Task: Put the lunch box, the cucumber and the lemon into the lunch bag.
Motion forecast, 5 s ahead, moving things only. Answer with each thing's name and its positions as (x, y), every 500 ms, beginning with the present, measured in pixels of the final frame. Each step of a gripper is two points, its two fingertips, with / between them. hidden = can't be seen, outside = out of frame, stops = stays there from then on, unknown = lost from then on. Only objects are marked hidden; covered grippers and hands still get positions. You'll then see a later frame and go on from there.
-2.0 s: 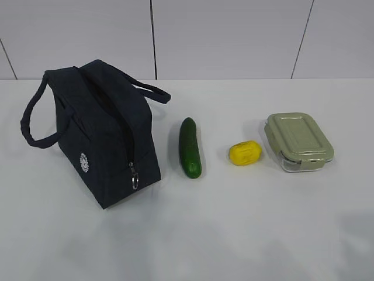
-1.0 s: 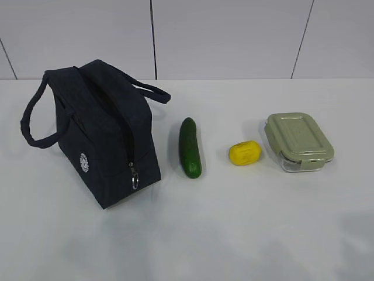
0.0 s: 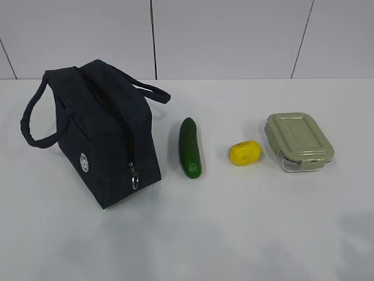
robot's right gripper: outside outside outside outside outside (321, 55)/(350, 56) (327, 47)/(342, 57) (314, 66)/(327, 75) (311, 61)/(325, 68) (369, 56)/outside (353, 88)/(363, 105)

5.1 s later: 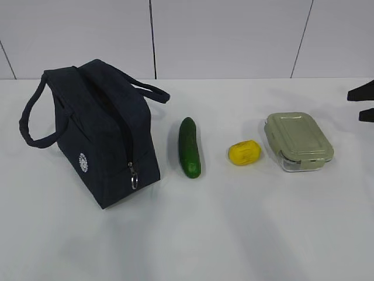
green-lidded lunch box: (299, 142) (299, 142) (299, 142) (299, 142) (299, 142) (299, 142) (298, 142) (296, 141) (293, 139) stops
robot's right gripper: (348, 96)/(359, 113) (335, 111)/(344, 127) (331, 114)/(340, 130) (320, 116)/(329, 132) (313, 118)/(322, 134) (310, 125)/(318, 142) (302, 126)/(311, 143) (303, 130)/(311, 145) stops

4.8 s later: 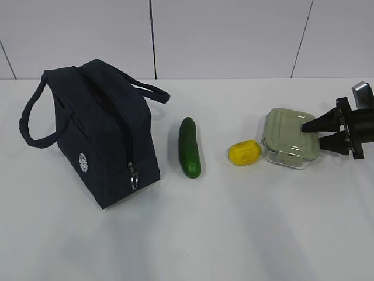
green-lidded lunch box: (290, 138) (291, 138) (292, 137) (294, 132) (296, 124) (298, 115) (296, 104) (292, 96) (292, 87) (286, 81) (262, 72)
robot's left gripper: outside outside outside outside outside outside outside/(2, 108) (42, 118)/(64, 103) (78, 126)/(98, 112) (86, 113)/(88, 112) (88, 124)/(90, 123)
robot's right gripper: (303, 131)/(309, 144) (303, 131)/(309, 143) (305, 129)/(312, 142) (306, 127)/(313, 139) (308, 119)/(315, 132) (312, 106)/(318, 119) (313, 91)/(319, 105) (307, 86)/(313, 100) (307, 79)/(313, 93) (305, 71)/(311, 86) (269, 72)/(276, 87)

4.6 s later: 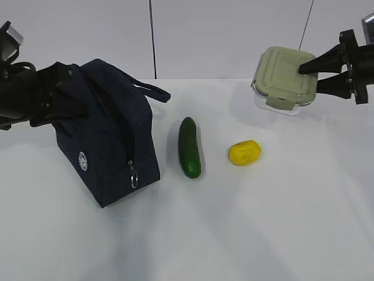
navy lunch bag: (105, 133) (107, 134) (108, 135) (107, 138) (109, 141) (111, 142) (113, 142) (111, 145) (105, 149) (96, 155) (91, 152)
green-lidded lunch box: (285, 80) (256, 69) (227, 59) (188, 55) (160, 59) (144, 78) (137, 102) (135, 121) (122, 126) (109, 132) hidden
robot's left gripper: (86, 113)/(88, 112) (90, 120)/(91, 119) (88, 107)/(89, 107) (87, 112)/(88, 111) (88, 117)/(89, 116) (88, 117)/(89, 117) (89, 119)/(90, 118) (95, 114)/(96, 113) (99, 116)/(100, 115) (103, 114)/(104, 114) (110, 104)/(111, 103)
robot's right gripper: (297, 71)/(303, 85) (266, 72)/(272, 86) (245, 50)/(251, 66) (201, 42)/(208, 59) (175, 45)/(184, 63) (152, 61)/(161, 79) (151, 89)/(160, 103) (155, 111)/(164, 122) (130, 115)/(141, 124) (113, 123)/(125, 131) (109, 119)/(121, 126)

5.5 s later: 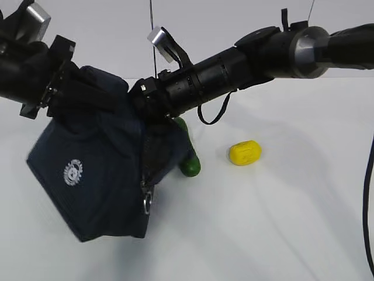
navy lunch bag: (105, 153) (102, 161) (98, 164) stops
green cucumber: (185, 147) (190, 146) (191, 146) (191, 146) (191, 146) (191, 146) (191, 146) (190, 131) (186, 108) (179, 74) (168, 97)
robot's left gripper: (114, 108)/(115, 107) (97, 122)/(99, 122) (83, 139)/(84, 139) (89, 131)/(90, 131) (91, 129)/(92, 128) stops
robot's right gripper: (109, 119)/(123, 124) (125, 120)/(138, 120) (174, 112)/(187, 103) (187, 132)/(199, 121) (185, 143)/(197, 133) (182, 148)/(195, 138) (180, 154)/(192, 144) (183, 151)/(191, 145) (189, 110)/(201, 109) (169, 60)/(183, 67) (158, 96)/(171, 105)

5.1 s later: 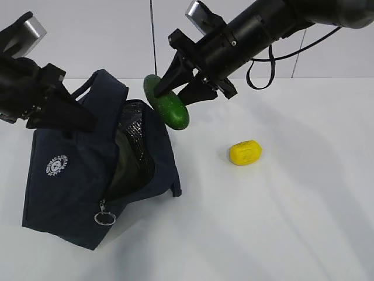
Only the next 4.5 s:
navy lunch bag: (99, 162) (101, 157) stops
green cucumber: (166, 102) (150, 110) (128, 125) (122, 129) hidden hidden hidden hidden hidden hidden
robot's left gripper: (93, 127)/(94, 126) (101, 115)/(102, 114) (103, 112)/(104, 112) (106, 109)/(107, 108) (104, 114)/(105, 113) (101, 118)/(102, 117) (100, 118)/(101, 118) (99, 118)/(100, 117) (98, 115)/(99, 115) (98, 112)/(99, 112)
robot's right gripper: (156, 95)/(169, 104) (140, 104)/(154, 114) (115, 114)/(127, 125) (107, 114)/(124, 129) (137, 109)/(154, 118) (217, 111)/(234, 104) (231, 115)/(244, 102) (253, 104)/(260, 86) (264, 128)/(257, 108) (251, 149)/(241, 131)

